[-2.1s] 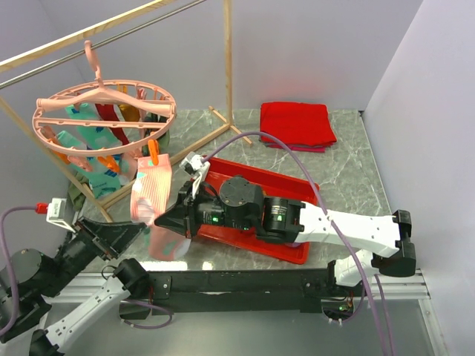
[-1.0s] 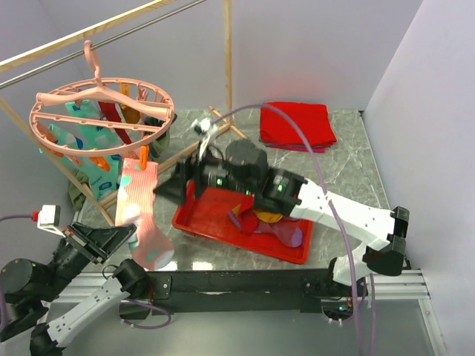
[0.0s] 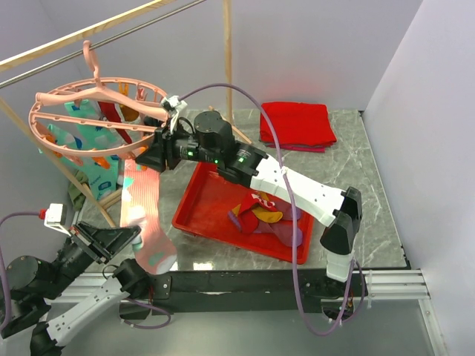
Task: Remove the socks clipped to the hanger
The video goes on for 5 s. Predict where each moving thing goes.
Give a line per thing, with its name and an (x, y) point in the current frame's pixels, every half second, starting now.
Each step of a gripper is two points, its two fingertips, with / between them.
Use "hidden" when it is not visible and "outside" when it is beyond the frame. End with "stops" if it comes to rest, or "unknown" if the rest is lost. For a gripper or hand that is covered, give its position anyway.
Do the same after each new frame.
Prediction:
pink striped sock: (145, 218) (162, 248) (177, 249) (181, 245) (205, 228) (248, 197) (251, 214) stops
teal patterned sock: (88, 159) (88, 160) (91, 163) (95, 170) (94, 171) (92, 171) (94, 171) (94, 171) (93, 171) (92, 172) (99, 176)
teal patterned sock: (96, 136) (97, 137) (94, 141) (94, 148) stops
red sock: (114, 121) (114, 122) (105, 120) (98, 124) stops
mustard yellow sock: (130, 110) (131, 112) (119, 108) (109, 111) (109, 113) (115, 115) (113, 115) (113, 114) (114, 114) (114, 113) (118, 110)
pink round clip hanger: (100, 113) (102, 113) (108, 111) (115, 111) stops
robot's left gripper: (139, 226)/(139, 226) (154, 231)/(154, 231) (172, 225)/(172, 225) (174, 224)/(174, 224) (171, 225)/(172, 224) (130, 222)/(127, 223) (92, 216)/(90, 218) (77, 212)/(77, 214) (77, 212)/(78, 213) (82, 210)/(83, 211) (85, 207)/(86, 208)
robot's right gripper: (136, 160)/(142, 154) (142, 155)/(144, 153) (180, 180)/(201, 168) (195, 241)/(202, 224) (186, 232)/(186, 232) (247, 196)/(247, 196) (233, 196)/(257, 191) (149, 204)/(173, 188) (103, 193)/(125, 179) (100, 173)/(113, 167) (116, 182)/(116, 182)

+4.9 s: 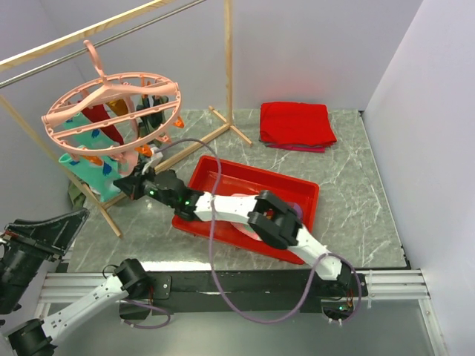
teal patterned sock: (95, 174) (126, 191) (150, 207) (175, 201) (187, 199) (188, 199) (189, 199) (203, 200) (246, 193) (266, 218) (268, 221)
teal patterned sock: (95, 145) (97, 159) (100, 165) (102, 164) (102, 163) (102, 165) (101, 165) (107, 165) hidden (160, 178) (164, 176)
red sock: (102, 122) (97, 127) (95, 132) (97, 138) (102, 142) hidden hidden hidden hidden hidden hidden
mustard yellow sock: (118, 108) (114, 119) (108, 127) (96, 127) (94, 125) (94, 126) (95, 126) (94, 125) hidden hidden hidden
pink round clip hanger: (112, 111) (115, 112) (120, 111) (126, 108) (130, 105) (131, 105) (132, 105) (137, 103) (155, 94) (189, 89) (191, 88)
wooden clothes rack: (126, 108) (126, 108) (126, 108) (126, 108) (126, 108) (126, 108) (126, 108) (126, 108) (129, 108) (138, 112) (137, 112)
robot's left gripper: (85, 208)/(86, 209) (89, 198)/(88, 200) (105, 190)/(106, 190) (126, 183)/(133, 178) (135, 171)/(141, 162) (140, 162)/(147, 152) (143, 157)/(148, 150) (146, 148)/(146, 148) (186, 122)/(186, 122) (222, 121)/(222, 121) (198, 125)/(212, 123)
robot's right gripper: (115, 182)/(115, 182) (130, 179)/(130, 179) (156, 209)/(156, 209) (186, 199)/(186, 199) (200, 196)/(200, 196) (204, 196)/(204, 196) (204, 196)/(204, 196) (205, 197)/(205, 197) (253, 176)/(253, 176) (261, 188)/(281, 188) (243, 184)/(263, 179)

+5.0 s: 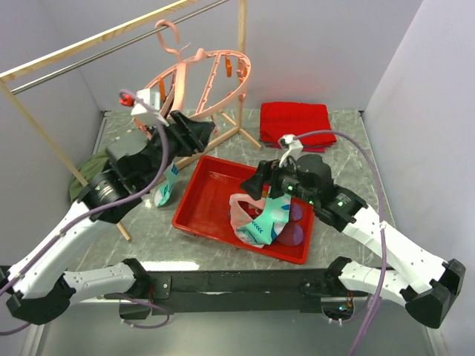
teal patterned sock: (164, 176) (166, 173) (165, 170) (163, 173) (163, 173) (161, 190) (169, 195) (190, 193) (206, 190) (204, 194) (208, 195)
red sock: hidden (148, 153) (153, 157) (148, 154) (147, 155) (149, 158) (151, 154) (159, 160) (165, 158) (169, 162) (164, 158)
mustard yellow sock: hidden (133, 126) (143, 128) (142, 128) (140, 128) (137, 133) (141, 133) (140, 137) (148, 137) stops
robot's left gripper: (196, 125)/(211, 123) (157, 145)/(171, 147) (86, 187)/(89, 190) (81, 201)/(83, 202) (90, 202)/(92, 202) (120, 185)/(133, 181) (147, 165)/(166, 160) (149, 162)/(166, 154) (171, 156)/(186, 147) (175, 149)/(187, 139) (183, 141)/(187, 138)
robot's right gripper: (241, 185)/(261, 179) (209, 199)/(229, 189) (166, 186)/(188, 174) (155, 176)/(170, 172) (165, 173)/(165, 173) (162, 185)/(162, 185) (168, 198)/(168, 198) (188, 192)/(188, 192) (203, 190)/(203, 190) stops

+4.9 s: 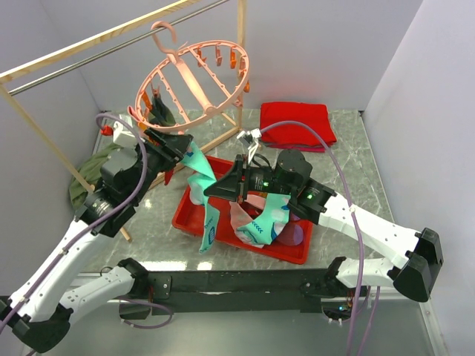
teal patterned sock: (203, 194) (222, 197) (239, 202) (246, 206) (251, 204) stops
red sock: (165, 158) (163, 157) (164, 157) (161, 158) (155, 157) (159, 155) (161, 156) (158, 156) (157, 156) (159, 158) (167, 173)
robot's left gripper: (181, 143)/(189, 136) (181, 139)/(184, 137) (176, 143)/(188, 135) (156, 153)/(168, 147) (102, 175)/(113, 170) (90, 193)/(101, 189) (81, 204)/(92, 200) (77, 207)/(85, 203) (79, 207)/(87, 202) (91, 206)/(100, 202) (114, 198)/(127, 192)
robot's right gripper: (204, 191)/(204, 191) (212, 192)/(212, 192) (251, 184)/(251, 184) (257, 192)/(265, 191) (224, 207)/(246, 198) (170, 206)/(194, 191) (149, 190)/(170, 180) (150, 179)/(159, 175) (151, 173)/(156, 172) (164, 176)/(164, 176) (166, 188)/(166, 188)

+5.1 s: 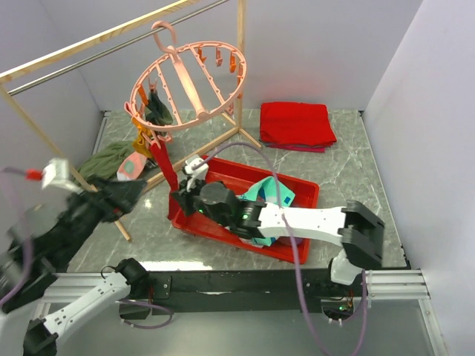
red sock: (168, 179) (181, 187) (186, 191) (186, 191) (202, 215) (235, 207) (250, 202) (252, 202) (255, 202) stops
robot's left gripper: (129, 188)/(145, 180) (162, 164)/(178, 157) (156, 150)/(171, 141) (163, 143)/(175, 138) (165, 141)/(170, 139) (161, 143)/(178, 138) (153, 161)/(170, 157) (125, 172)/(141, 170) (98, 180)/(116, 178) (88, 192)/(98, 191) (84, 192)/(91, 190)
robot's right gripper: (172, 193)/(172, 193) (188, 197)/(188, 197) (189, 200)/(189, 200) (189, 201)/(189, 201) (197, 205)/(197, 205) (232, 191)/(232, 191) (268, 201)/(269, 200) (256, 202)/(280, 197) (192, 195)/(217, 182) (150, 179)/(171, 164) (141, 160)/(160, 147)

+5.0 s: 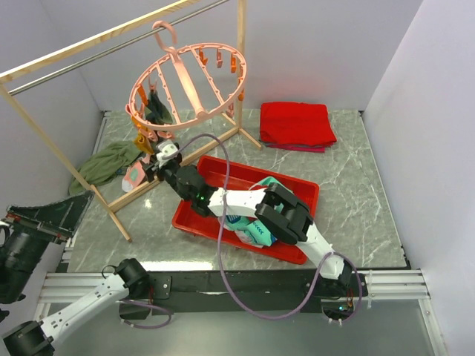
mustard yellow sock: (143, 139) (144, 142) (146, 152) (159, 161) (180, 169) (186, 172) (188, 174) (191, 181) (229, 192) (266, 202) (273, 210)
pink round clip hanger: (187, 85) (187, 85) (188, 83) (191, 84) (195, 84) (193, 84) (194, 84) (190, 83) (178, 82) (182, 79) (180, 88)
robot's left gripper: (85, 192)/(92, 190) (93, 192)/(101, 190) (99, 190)/(108, 188) (126, 180)/(139, 176) (151, 170)/(168, 162) (167, 157)/(181, 148) (162, 145)/(175, 136) (175, 139)/(180, 136) (175, 140)/(184, 135) (167, 147)/(185, 138) (153, 168)/(167, 165)
robot's right gripper: (141, 160)/(159, 147) (147, 147)/(150, 146) (149, 160)/(149, 160) (157, 167)/(157, 167) (188, 179)/(188, 179) (192, 183)/(192, 183) (193, 185)/(193, 185) (194, 189)/(194, 189) (235, 192)/(235, 192) (268, 202)/(270, 202) (257, 206)/(282, 203)

